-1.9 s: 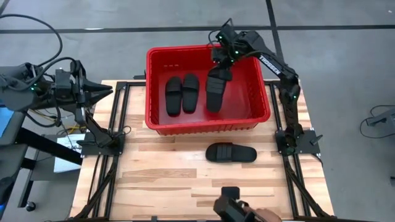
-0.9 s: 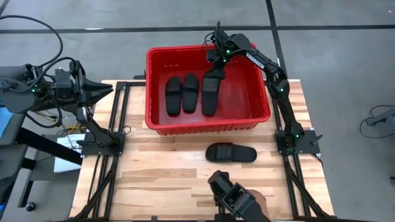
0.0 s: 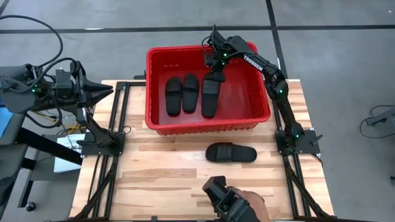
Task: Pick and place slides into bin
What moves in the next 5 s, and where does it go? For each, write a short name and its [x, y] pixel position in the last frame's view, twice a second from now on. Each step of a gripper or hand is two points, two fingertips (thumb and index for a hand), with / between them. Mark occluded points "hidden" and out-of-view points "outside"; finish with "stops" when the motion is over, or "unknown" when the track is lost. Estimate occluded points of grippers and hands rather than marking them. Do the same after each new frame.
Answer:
hand on the right: [218, 197]/[228, 187] [218, 197]/[228, 187] [214, 194]/[228, 183] [207, 186]/[229, 181] outside outside outside outside outside outside outside
robot's left gripper: [114, 88]/[115, 90] [114, 88]/[115, 90] [114, 88]/[115, 90] [114, 89]/[115, 92] [114, 89]/[115, 92] [114, 89]/[115, 91] [114, 89]/[115, 91] [114, 89]/[115, 91] [116, 97]/[116, 100] [116, 106]/[115, 109] [116, 107]/[115, 110]
robot's right gripper: [211, 74]/[211, 71] [211, 74]/[211, 71] [210, 74]/[210, 69] [210, 72]/[210, 65] [217, 67]/[217, 59] [238, 73]/[241, 65] [250, 98]/[253, 92] [256, 124]/[259, 119] [266, 148]/[270, 144] [255, 162]/[258, 157] [254, 163]/[257, 159]

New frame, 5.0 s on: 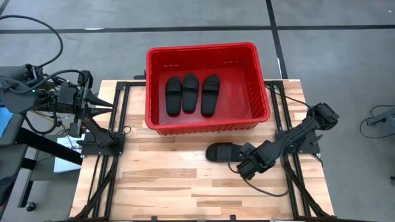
black slide sandal: [231, 153] [231, 153] [231, 153] [231, 153] [231, 153] [230, 153] [230, 152] [229, 153] [229, 156] [225, 153] [223, 109]
robot's right gripper: [254, 163]/[257, 159] [249, 159]/[255, 156] [240, 162]/[244, 158] [231, 166]/[236, 160] [234, 159]/[240, 154] [228, 160]/[235, 156] [220, 157]/[227, 153] [216, 160]/[216, 159] [217, 162]/[217, 162] [211, 157]/[211, 157] [208, 109]/[208, 109]

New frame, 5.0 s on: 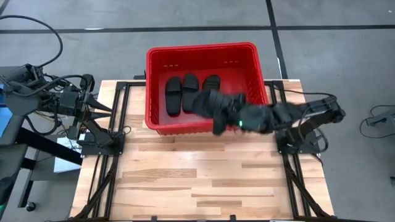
black slide sandal: [223, 109] [231, 66] [225, 76] [228, 83] [230, 82] [230, 82] [231, 83] [231, 83] [231, 84] stops
robot's left gripper: [115, 112]/[115, 115] [115, 111]/[115, 114] [116, 107]/[116, 110] [116, 107]/[116, 110] [116, 107]/[116, 110] [116, 105]/[116, 108] stops
robot's right gripper: [208, 109]/[208, 109] [217, 56]/[217, 56] [213, 64]/[213, 64] [219, 73]/[220, 73] [228, 71]/[228, 71] [225, 76]/[225, 76] [225, 77]/[225, 77] [226, 76]/[226, 76] [226, 77]/[226, 77] [223, 82]/[223, 82] [224, 80]/[224, 80]

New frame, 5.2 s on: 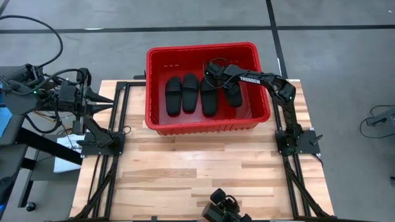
robot's right gripper: [224, 79]/[224, 80] [224, 79]/[224, 79] [223, 78]/[224, 80] [223, 78]/[224, 80] [222, 78]/[224, 80] [220, 76]/[225, 81] [218, 75]/[223, 82] [216, 77]/[221, 83] [219, 75]/[224, 80] stops

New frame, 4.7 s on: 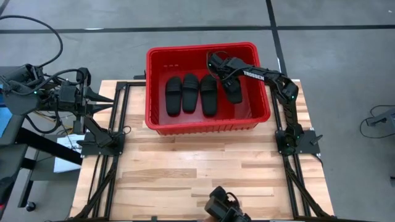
black slide sandal: [229, 81] [230, 80] [233, 77] [228, 85] [226, 89] stops
robot's left gripper: [116, 102]/[116, 105] [116, 102]/[116, 105] [117, 104]/[117, 107] [118, 105]/[118, 108] [118, 105]/[118, 108] [116, 100]/[116, 103] [107, 98]/[106, 101] [126, 127]/[126, 129] [135, 133]/[134, 135] [135, 142]/[135, 144] [136, 141]/[135, 142]
robot's right gripper: [220, 75]/[225, 81] [220, 74]/[225, 79] [223, 75]/[228, 80] [221, 76]/[227, 81] [221, 75]/[227, 79] [230, 45]/[238, 47] [263, 60]/[267, 53] [291, 92]/[289, 84] [300, 103]/[297, 95] [301, 117]/[297, 111] [290, 144]/[284, 139]

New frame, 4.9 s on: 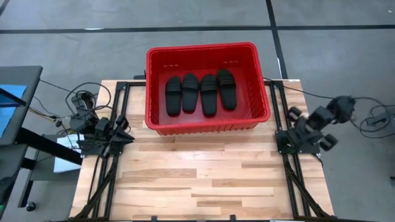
hand on the left: outside outside outside outside outside outside outside outside [11, 192]/[6, 182] [11, 193]/[8, 183] [11, 195]/[13, 185]
robot's left gripper: [135, 141]/[134, 143] [136, 139]/[136, 141] [140, 140]/[139, 141] [141, 148]/[140, 149] [142, 146]/[141, 147] [140, 150]/[140, 151] stops
robot's right gripper: [298, 141]/[292, 136] [267, 149]/[263, 145] [254, 152]/[251, 149] [249, 159]/[248, 157] stops

